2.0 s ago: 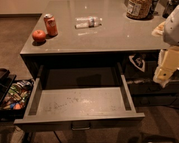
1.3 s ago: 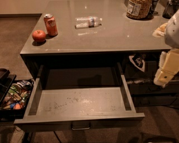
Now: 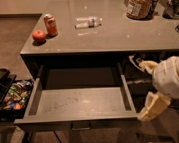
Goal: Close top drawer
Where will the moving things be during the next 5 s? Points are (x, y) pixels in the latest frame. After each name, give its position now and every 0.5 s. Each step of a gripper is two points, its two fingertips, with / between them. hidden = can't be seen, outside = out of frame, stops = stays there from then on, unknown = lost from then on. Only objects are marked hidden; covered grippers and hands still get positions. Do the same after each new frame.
robot gripper with yellow fingers: (140, 65)/(140, 118) (139, 78)/(135, 133) (140, 84)/(135, 139) (143, 91)/(139, 142) (142, 96)/(139, 142) (139, 101)/(138, 140) (136, 110)/(136, 131) (136, 118)/(136, 122) (134, 120)/(134, 122) (131, 121)/(131, 123) (126, 119)/(125, 121)

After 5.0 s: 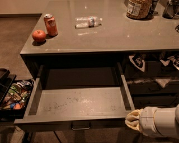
grey drawer with metal handle: (80, 97) (80, 97) (80, 97) (80, 97) (80, 97) (80, 97) (80, 97) (80, 96) (80, 94) (80, 89) (80, 83)
robot gripper with yellow fingers: (126, 119)/(125, 121) (122, 116)/(122, 118) (121, 117)/(121, 119) (121, 120)/(121, 122) (122, 128)/(122, 130) (120, 130)/(120, 133) (119, 128)/(118, 130) (118, 123)/(117, 125) (117, 118)/(116, 121) (113, 110)/(112, 112) (106, 103)/(105, 106)

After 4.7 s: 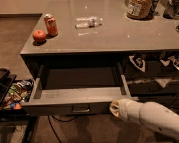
grey drawer with metal handle: (80, 87) (80, 81) (80, 79) (80, 77) (80, 76) (80, 72) (80, 69) (80, 68) stops
robot gripper with yellow fingers: (110, 106)/(110, 109) (103, 102)/(103, 104) (101, 97)/(101, 100) (101, 93)/(100, 95) (100, 89)/(100, 91) (101, 84)/(101, 86) (103, 79)/(103, 81) (104, 75)/(104, 77) (102, 74)/(102, 76) (101, 74)/(101, 76) (104, 75)/(103, 77)

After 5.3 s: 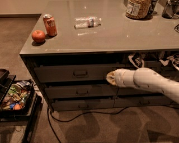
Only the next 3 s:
robot gripper with yellow fingers: (107, 77)/(107, 78) (112, 81)/(112, 83) (120, 85)/(119, 87) (126, 87)/(125, 89) (127, 87)/(127, 89) (128, 86)/(127, 88) (128, 81)/(127, 83)

